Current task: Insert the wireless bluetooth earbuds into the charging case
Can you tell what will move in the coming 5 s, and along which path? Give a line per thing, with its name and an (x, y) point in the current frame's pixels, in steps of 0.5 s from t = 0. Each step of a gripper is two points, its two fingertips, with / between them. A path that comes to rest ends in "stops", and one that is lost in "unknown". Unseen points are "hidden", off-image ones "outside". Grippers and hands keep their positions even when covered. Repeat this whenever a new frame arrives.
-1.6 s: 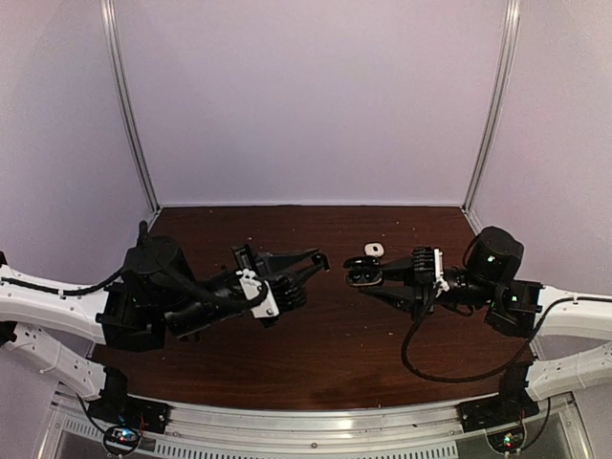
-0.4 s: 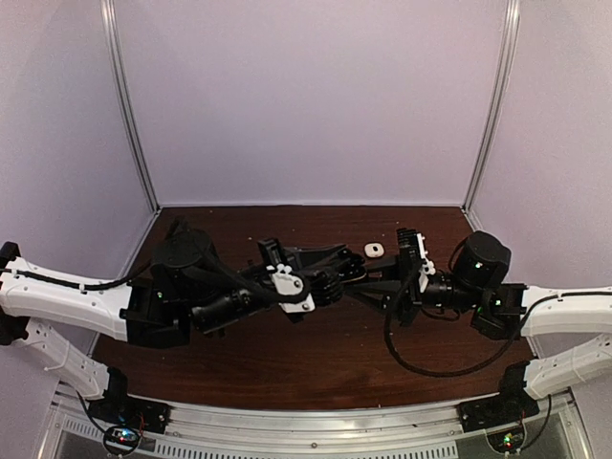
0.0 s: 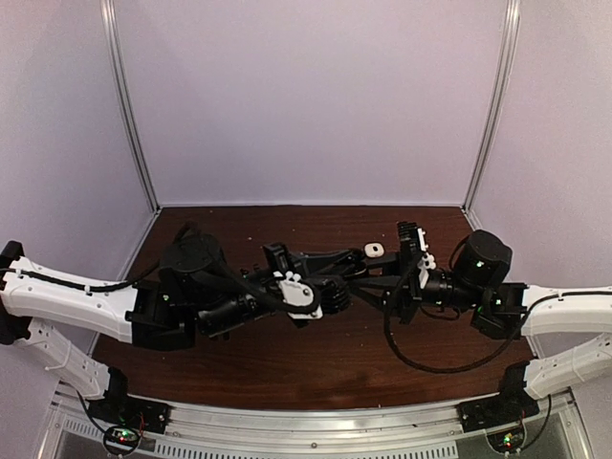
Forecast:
black charging case: (351, 265) (351, 265) (352, 265) (353, 266) (354, 267) (356, 263) (355, 268) (353, 273) (356, 273) (361, 267) (361, 274)
black earbud: (358, 257) (359, 257) (361, 256) (362, 257) (363, 257) (366, 252) (364, 259) (362, 266) (356, 264) (338, 254) (319, 254)
robot's left gripper: (348, 253)/(351, 263) (350, 252)/(353, 261) (352, 250)/(354, 259) (356, 255)/(358, 265) (355, 256)/(358, 265) (358, 247)/(361, 256) (358, 256)/(360, 265) (357, 265)/(358, 274) (353, 258)/(355, 267) (332, 244)/(335, 254) (313, 247)/(317, 255)
robot's right gripper: (344, 284)/(345, 273) (341, 287)/(342, 276) (344, 282)/(345, 271) (346, 285)/(346, 274) (346, 287)/(347, 276) (349, 277)/(350, 265) (346, 286)/(347, 274) (346, 296)/(345, 283) (349, 287)/(351, 274) (357, 283)/(361, 269) (355, 287)/(358, 272)

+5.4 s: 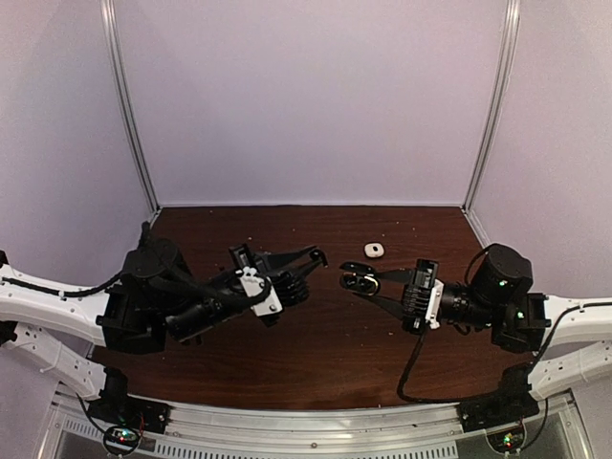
black charging case: (360, 278) (358, 288) (360, 258) (354, 259) (349, 265) (346, 267) (347, 269) (348, 267) (361, 255) (388, 244) (393, 243)
black earbud: (318, 256) (321, 261) (323, 256) (342, 254) (351, 259) (353, 263) (354, 265) (356, 268) (367, 258) (393, 247) (399, 246)
robot's left gripper: (315, 249)/(319, 258) (318, 254)/(321, 263) (318, 250)/(322, 260) (337, 250)/(341, 259) (346, 256)/(348, 265) (350, 260)/(352, 269) (351, 258)/(354, 270) (353, 263)/(356, 278) (351, 272)/(354, 297) (260, 194)/(276, 211) (238, 254)/(252, 261)
robot's right gripper: (354, 291)/(358, 276) (353, 296)/(357, 281) (356, 272)/(362, 258) (346, 276)/(351, 264) (340, 284)/(344, 272) (337, 288)/(341, 276) (338, 289)/(342, 276) (338, 292)/(341, 279) (351, 274)/(354, 263) (384, 256)/(387, 246) (385, 260)/(389, 251)

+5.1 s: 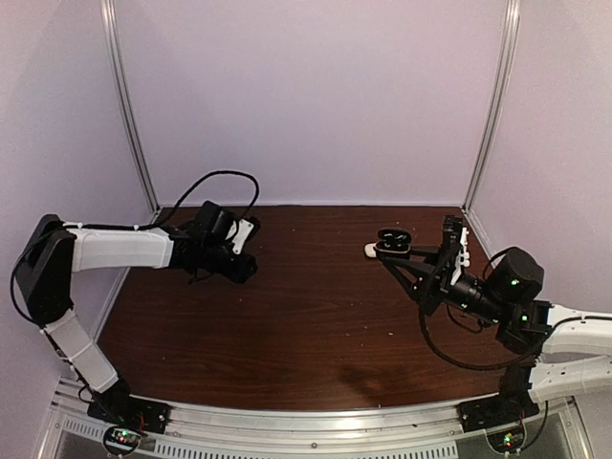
black earbud: hidden (245, 273) (245, 273) (254, 269) (255, 268) (255, 268) (259, 269) (279, 285) (304, 317) (291, 323) (290, 323)
robot's left gripper: (242, 262)/(255, 269) (235, 254)/(249, 260) (244, 267)/(258, 271) (239, 274)/(252, 277) (240, 261)/(252, 263) (244, 265)/(255, 266) (253, 266)/(260, 266) (279, 275)/(282, 277) (303, 316)/(304, 320) (295, 297)/(295, 312) (282, 287)/(294, 294)
robot's right gripper: (385, 259)/(389, 251) (385, 261)/(389, 253) (383, 264)/(387, 256) (384, 263)/(388, 254) (385, 263)/(388, 255) (385, 263)/(388, 255) (387, 262)/(390, 254) (389, 263)/(392, 255) (396, 257)/(399, 248) stops

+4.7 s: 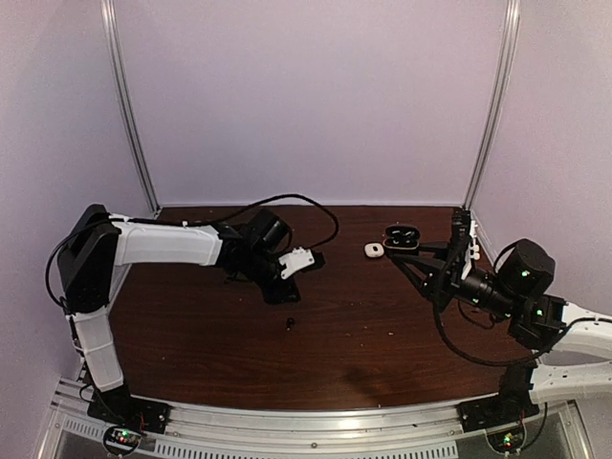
black charging case: (402, 240) (405, 238) (405, 238) (405, 239) (408, 239) (410, 239) (407, 240) (399, 238) (384, 233) (378, 228) (378, 220)
black earbud: (407, 243) (411, 241) (411, 241) (411, 242) (414, 242) (416, 242) (413, 243) (404, 240) (389, 236) (384, 230) (383, 224)
black earbud: (290, 323) (290, 323) hidden hidden (290, 323) (290, 323) (290, 323) hidden (310, 193) (331, 197) (351, 209)
robot's left gripper: (293, 288)/(298, 300) (285, 303)/(298, 309) (279, 323)/(292, 330) (274, 317)/(283, 324) (293, 306)/(300, 318) (289, 317)/(292, 327) (291, 319)/(293, 325) (290, 279)/(293, 284) (296, 191)/(301, 196) (326, 187)/(330, 195) (351, 208)/(355, 218)
robot's right gripper: (394, 257)/(398, 248) (398, 255)/(401, 247) (397, 255)/(401, 247) (397, 255)/(401, 247) (400, 256)/(403, 248) (403, 255)/(407, 247) (400, 256)/(404, 249) (390, 254)/(395, 246) (373, 246)/(378, 237) (370, 242)/(374, 232) (369, 234)/(373, 224)

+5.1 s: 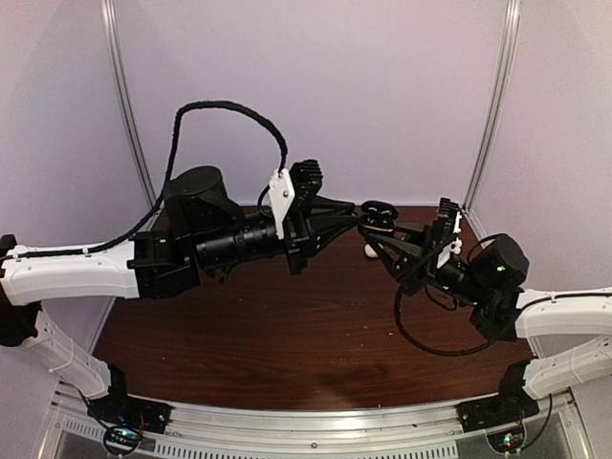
black earbud: (356, 213) (363, 209) (373, 212) (372, 212) (372, 212) (370, 216) (369, 219) (372, 220) (372, 220) (372, 223) (369, 227)
robot's left gripper: (354, 209)/(358, 218) (362, 203)/(366, 213) (369, 207)/(373, 217) (367, 206)/(371, 215) (366, 205)/(371, 214) (366, 210)/(371, 219) (366, 212)/(369, 221) (364, 210)/(369, 219) (365, 210)/(370, 219) (365, 211)/(371, 222) (360, 208)/(369, 226)

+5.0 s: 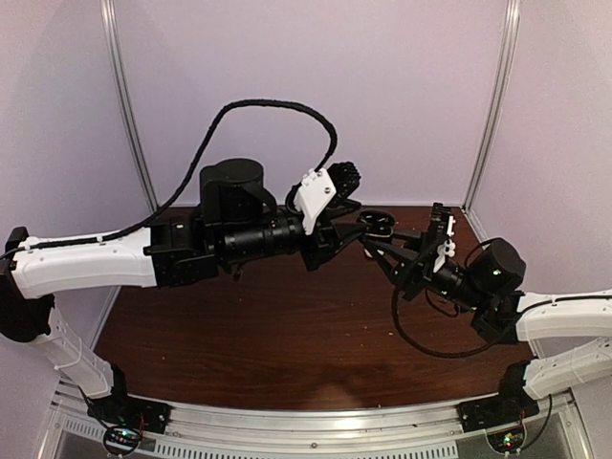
black charging case: (376, 227) (377, 226) (377, 240) (371, 253) (370, 256) (373, 253) (371, 252) (362, 259) (353, 244) (337, 235) (328, 247)
black earbud: (382, 229) (382, 229) (382, 243) (378, 255) (377, 258) (380, 255) (378, 254) hidden hidden hidden hidden
black earbud: (369, 228) (370, 226) (369, 242) (364, 255) (363, 258) (366, 255) (364, 254) hidden hidden hidden hidden
robot's left gripper: (358, 206)/(369, 227) (347, 228)/(358, 259) (330, 217)/(338, 251) (347, 224)/(352, 256) (352, 227)/(359, 255) (348, 226)/(355, 257) (351, 237)/(354, 273) (355, 250)/(353, 289) (313, 210)/(330, 259) (271, 206)/(301, 229) (258, 207)/(291, 228)
robot's right gripper: (366, 243)/(370, 234) (368, 240)/(371, 231) (370, 256)/(371, 246) (366, 269)/(367, 259) (365, 273)/(365, 262) (368, 269)/(368, 258) (366, 269)/(366, 259) (359, 273)/(359, 263) (349, 251)/(352, 245) (334, 239)/(339, 237) (323, 253)/(329, 253)

